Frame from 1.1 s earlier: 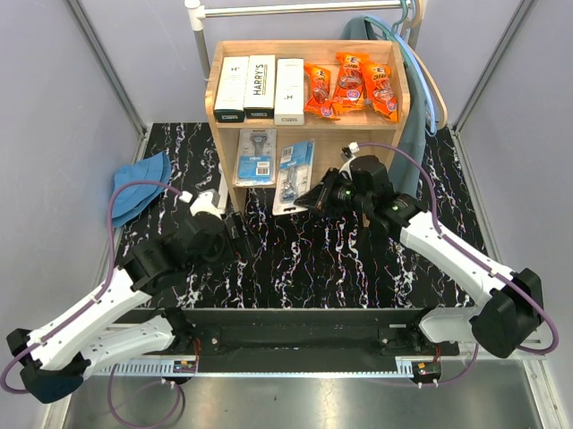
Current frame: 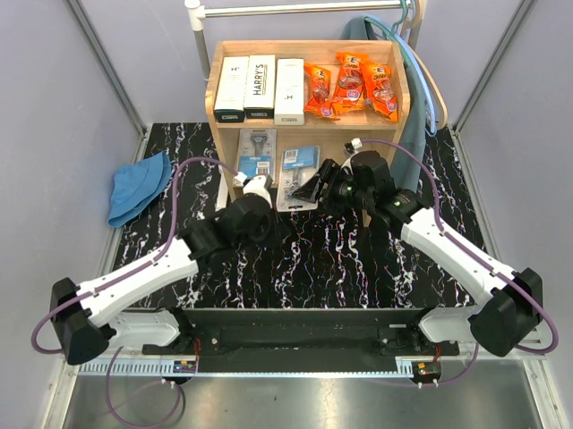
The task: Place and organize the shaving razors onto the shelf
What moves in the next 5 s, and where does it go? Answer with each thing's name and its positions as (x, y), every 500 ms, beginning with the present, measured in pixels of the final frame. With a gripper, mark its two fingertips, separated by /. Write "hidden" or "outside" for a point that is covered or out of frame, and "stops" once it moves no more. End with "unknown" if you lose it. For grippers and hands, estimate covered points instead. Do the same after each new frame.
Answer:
blue razor blister pack: (298, 179) (300, 179) (302, 175) (304, 171) (304, 166) (302, 160) stops
robot's left gripper: (289, 231)/(289, 231) (303, 222)/(303, 222) (304, 208)/(304, 208) (311, 206)/(311, 206) (314, 198)/(314, 198) (306, 194)/(306, 194) (306, 194)/(319, 193) (271, 209)/(300, 211) (239, 228)/(269, 230) (218, 236)/(249, 234) (197, 245)/(225, 232)
robot's right gripper: (294, 194)/(308, 203) (294, 194)/(309, 204) (295, 194)/(312, 205) (308, 186)/(328, 199) (326, 190)/(344, 203) (334, 200)/(352, 212) (338, 209)/(357, 222) (344, 215)/(362, 228) (352, 224)/(371, 237) (361, 232)/(385, 245) (352, 244)/(377, 258)

